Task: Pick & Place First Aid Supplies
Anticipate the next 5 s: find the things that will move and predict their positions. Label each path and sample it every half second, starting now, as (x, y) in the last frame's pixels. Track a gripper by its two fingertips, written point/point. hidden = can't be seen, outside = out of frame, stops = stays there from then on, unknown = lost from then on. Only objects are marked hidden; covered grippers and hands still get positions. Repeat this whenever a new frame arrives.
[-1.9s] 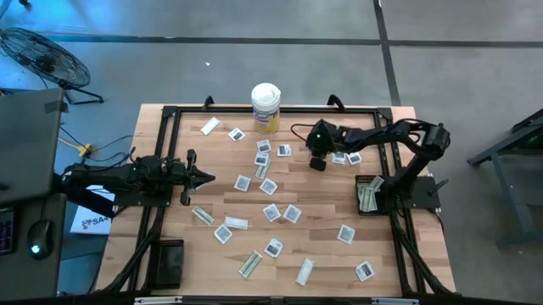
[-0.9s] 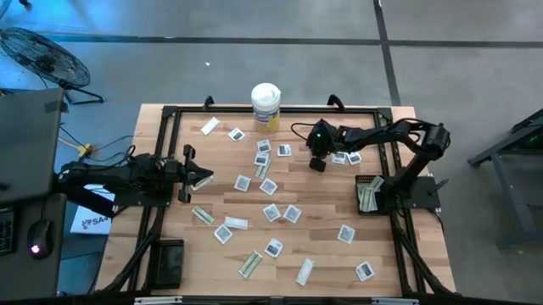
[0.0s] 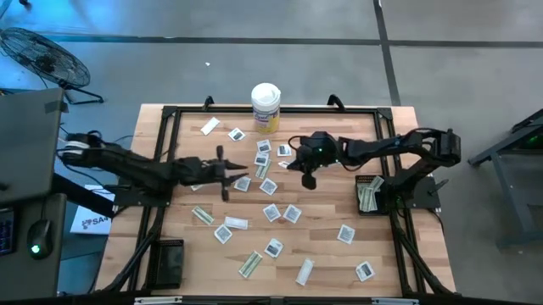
square wipe packet: (286, 165) (278, 176) (275, 178) (267, 178) (230, 202) hidden hidden hidden (172, 254) stops
robot's left gripper: (249, 168)/(250, 173) (270, 171)/(270, 183) (279, 173)/(279, 181) (276, 175)/(276, 176) (239, 194)/(239, 194) (188, 230)/(188, 230) (167, 251)/(167, 252) (169, 247)/(171, 251) (214, 224)/(215, 228) (220, 238)/(218, 243) (219, 234)/(217, 237)
robot's right gripper: (287, 168)/(287, 168) (281, 179)/(281, 179) (281, 182)/(281, 182) (280, 177)/(280, 176) (280, 175)/(280, 167) (280, 182)/(280, 174) stops

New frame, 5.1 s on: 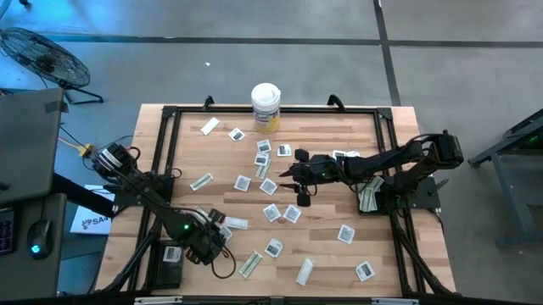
square wipe packet: (224, 233) (229, 226) (229, 226) (230, 227) (230, 228) (230, 229) (230, 228) (232, 228) (232, 230) (225, 236) (208, 238)
robot's left gripper: (220, 234)/(218, 238) (225, 232)/(223, 236) (229, 226)/(228, 230) (230, 229)/(228, 233) (234, 239)/(232, 243) (231, 237)/(230, 241) (231, 236)/(231, 236) (233, 233)/(233, 233) (233, 234)/(233, 234) (225, 234)/(225, 234) (205, 235)/(205, 235)

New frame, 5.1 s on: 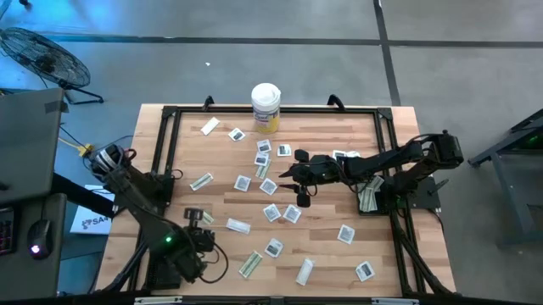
robot's left gripper: (201, 237)/(201, 237) (182, 246)/(182, 246) (197, 237)/(197, 240) (198, 243)/(197, 251) (198, 241)/(197, 249) (200, 243)/(199, 251) (201, 243)/(199, 251) (202, 244)/(202, 244) (202, 248)/(202, 248) (172, 258)/(172, 258) (172, 249)/(172, 250)

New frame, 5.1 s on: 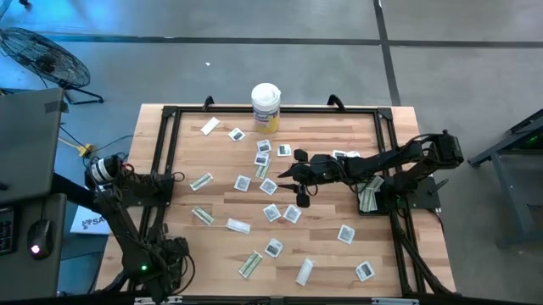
robot's left gripper: (173, 249)/(173, 251) (181, 249)/(182, 256) (223, 224)/(223, 231) (252, 217)/(251, 227) (262, 222)/(260, 233) (272, 238)/(268, 248) (276, 245)/(272, 255) (279, 253)/(274, 263) (280, 253)/(276, 263) (279, 251)/(276, 261) (277, 254)/(277, 256)
robot's right gripper: (278, 186)/(277, 178) (278, 186)/(277, 178) (278, 192)/(277, 184) (278, 196)/(278, 188) (279, 199)/(279, 191) (282, 204)/(282, 196) (288, 225)/(286, 217) (287, 225)/(286, 217) (286, 226)/(285, 217) (288, 232)/(287, 223) (290, 235)/(288, 226)

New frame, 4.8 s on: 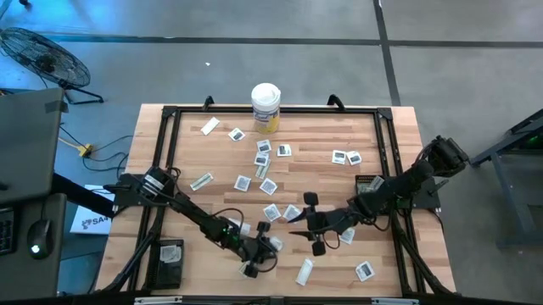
square wipe packet: (274, 244) (277, 245) (267, 255) (223, 255) hidden hidden hidden hidden (167, 258) stops
robot's left gripper: (278, 253)/(277, 258) (278, 254)/(278, 255) (270, 262)/(270, 262) (222, 258)/(222, 258) (175, 261)/(175, 261) (171, 251)/(173, 254) (191, 242)/(194, 250) (235, 232)/(237, 240) (233, 211)/(234, 215) (251, 204)/(252, 207) (260, 198)/(261, 202)
robot's right gripper: (289, 233)/(288, 225) (290, 236)/(289, 227) (294, 243)/(293, 234) (297, 249)/(296, 240) (297, 249)/(296, 239) (297, 249)/(296, 239) (289, 242)/(287, 233) (275, 228)/(274, 220) (270, 225)/(269, 217) (270, 220)/(269, 213) (269, 215)/(269, 211)

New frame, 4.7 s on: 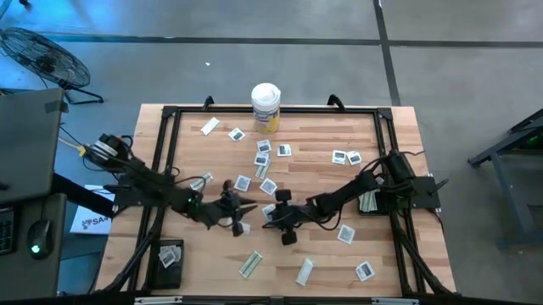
square wipe packet: (271, 213) (267, 207) (266, 202) (267, 203) (266, 205) (264, 205) (257, 211) hidden hidden hidden (166, 266)
robot's left gripper: (257, 202)/(258, 206) (260, 198)/(261, 202) (260, 198)/(261, 202) (259, 203)/(259, 210) (262, 203)/(261, 214) (262, 206)/(262, 207) (261, 208)/(261, 208) (211, 228)/(211, 228) (164, 248)/(164, 248) (158, 250)/(160, 254) (189, 239)/(190, 244)
robot's right gripper: (269, 218)/(268, 212) (270, 213)/(269, 210) (266, 206)/(266, 205) (269, 209)/(269, 209) (262, 209)/(262, 209) (261, 208)/(261, 208) (261, 213)/(261, 208) (263, 205)/(263, 197) (262, 198)/(263, 190) stops

